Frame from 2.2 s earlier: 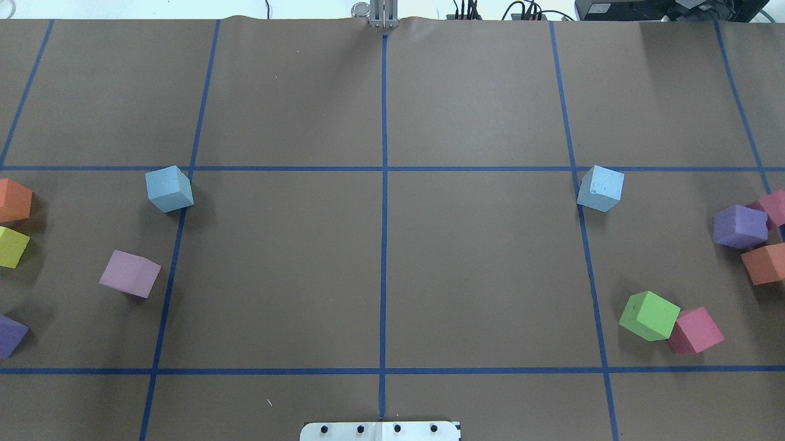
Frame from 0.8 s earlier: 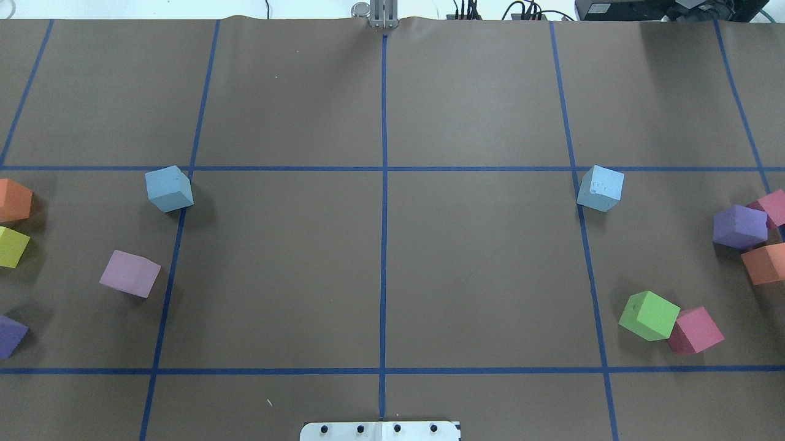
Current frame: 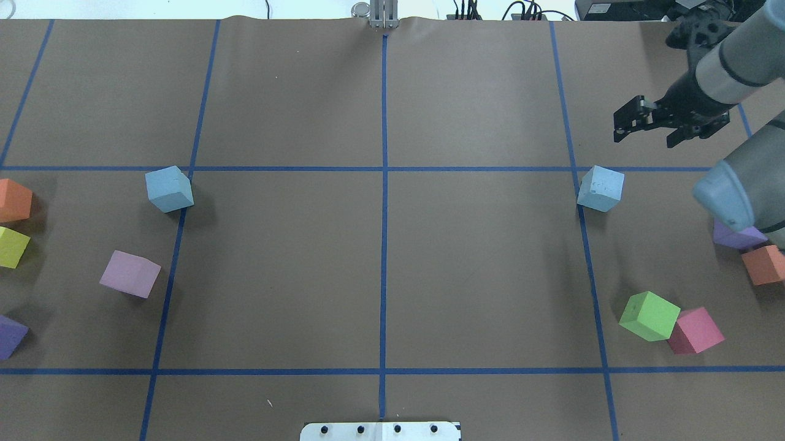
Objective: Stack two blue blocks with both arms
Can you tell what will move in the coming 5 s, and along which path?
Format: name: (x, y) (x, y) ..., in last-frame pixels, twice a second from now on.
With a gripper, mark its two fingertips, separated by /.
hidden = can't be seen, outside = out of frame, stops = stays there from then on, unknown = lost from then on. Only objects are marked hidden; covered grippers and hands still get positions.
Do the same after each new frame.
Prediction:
light blue block: (601, 189) (601, 189) (601, 189) (599, 187) (579, 183) (506, 183) (428, 220) (392, 233) (379, 238) stops
robot's right gripper: (617, 139)/(666, 143) (588, 165)/(633, 172) (582, 180)/(626, 187) (578, 193)/(615, 197) (561, 181)/(587, 183) (485, 191)/(511, 191) (413, 227)/(440, 226) (370, 243)/(398, 242) (366, 247)/(393, 246) (369, 248)/(397, 247) (357, 237)/(402, 236)

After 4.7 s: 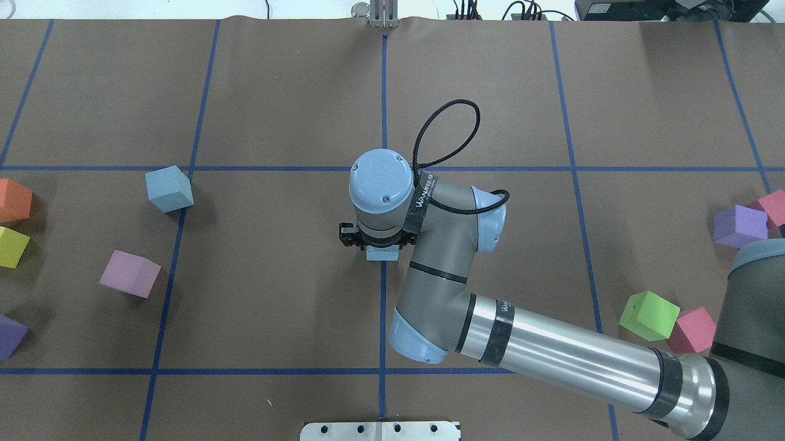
light blue block: (169, 189) (169, 189) (169, 189) (169, 189) (169, 189) (169, 189) (169, 189) (169, 189) (169, 189) (185, 187) (228, 181)
robot's left gripper: outside outside outside outside/(14, 126) (40, 162)/(91, 152) (118, 191)/(167, 178) (149, 192)/(194, 181) (149, 194)/(194, 187) (148, 196)/(192, 190) (159, 196)/(191, 193) (184, 183)/(211, 180)
robot's right gripper: (366, 247)/(398, 246) (362, 210)/(409, 211) (440, 130)/(490, 134) (593, 102)/(641, 95) (777, 120)/outside outside stops

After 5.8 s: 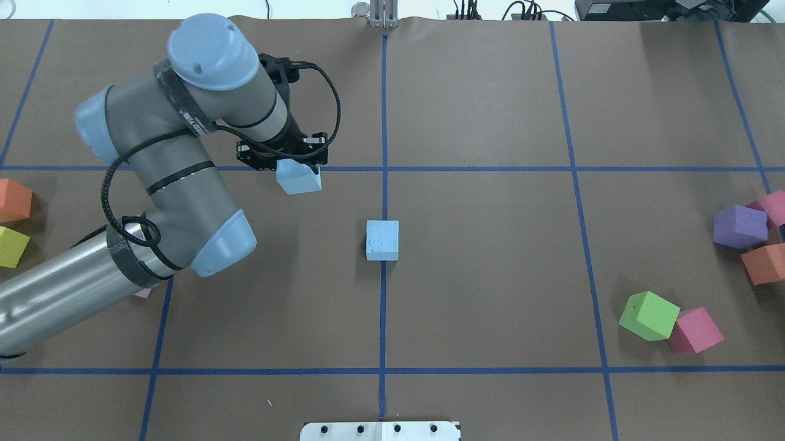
light blue block: (298, 172) (353, 205) (381, 222) (385, 227) stops
robot's left gripper: (293, 178)/(321, 175) (341, 207)/(371, 206) (371, 225)/(400, 226) (371, 227)/(400, 230) (369, 227)/(397, 229) (366, 229)/(394, 230) (366, 230)/(394, 232) (368, 232)/(396, 234) (369, 233)/(397, 235) (370, 235)/(399, 237) (361, 229)/(411, 232)

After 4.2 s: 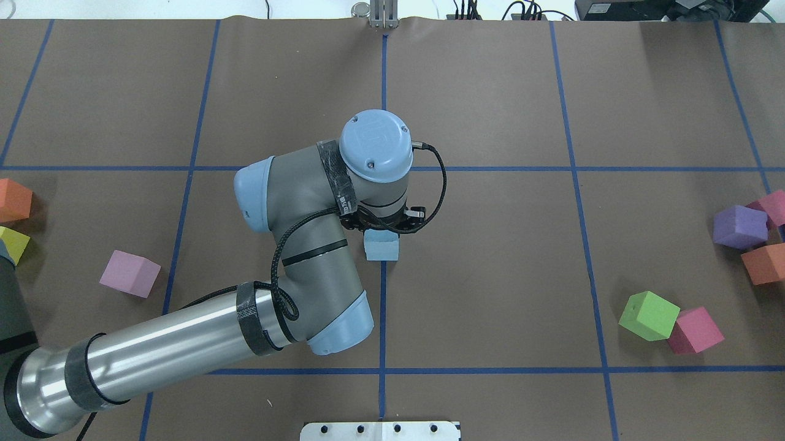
robot's left gripper: (369, 234)/(397, 235) (368, 235)/(402, 237) (356, 219)/(407, 221) (276, 186)/(330, 190) (108, 139)/(159, 156) outside outside outside outside outside outside

